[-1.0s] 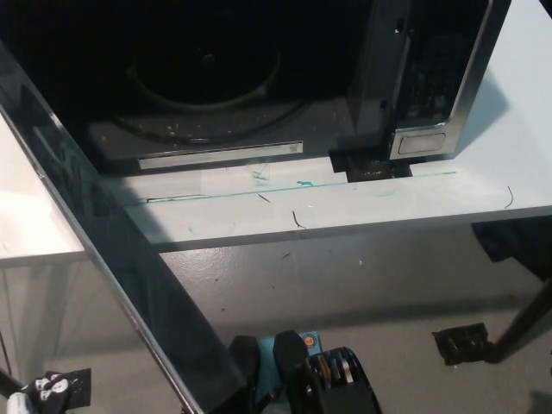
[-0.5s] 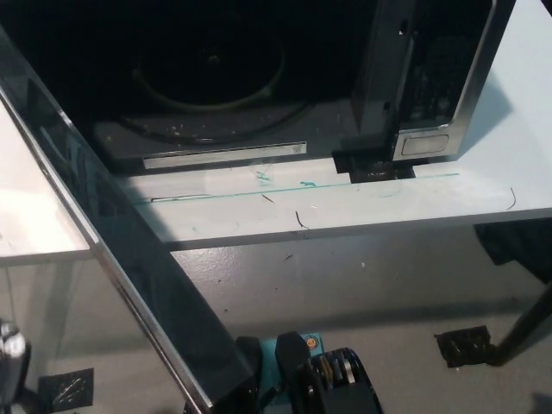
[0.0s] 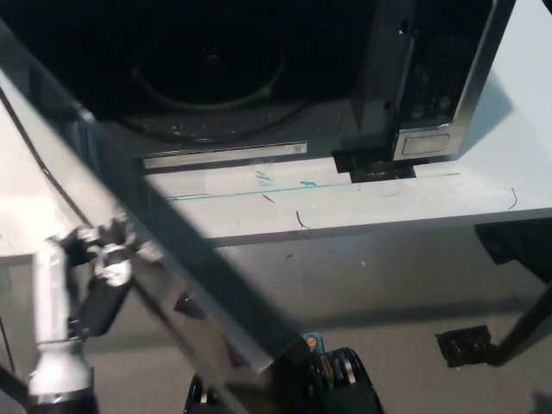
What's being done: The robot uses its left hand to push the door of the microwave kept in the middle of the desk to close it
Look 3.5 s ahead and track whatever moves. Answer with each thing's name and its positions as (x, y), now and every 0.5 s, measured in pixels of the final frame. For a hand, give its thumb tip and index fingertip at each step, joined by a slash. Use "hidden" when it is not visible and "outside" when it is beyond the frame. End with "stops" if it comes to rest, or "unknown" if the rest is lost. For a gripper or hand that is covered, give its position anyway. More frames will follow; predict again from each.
microwave door: (142, 231) (211, 168) (205, 97) (212, 86) (201, 86) stops
left robot hand: (118, 235)/(123, 228) (207, 207)/(191, 191) (240, 110)/(227, 98) (246, 92)/(234, 79) (182, 144)/(168, 131) (106, 280)/(93, 273) (96, 345)/(81, 347) (85, 361)/(72, 366)

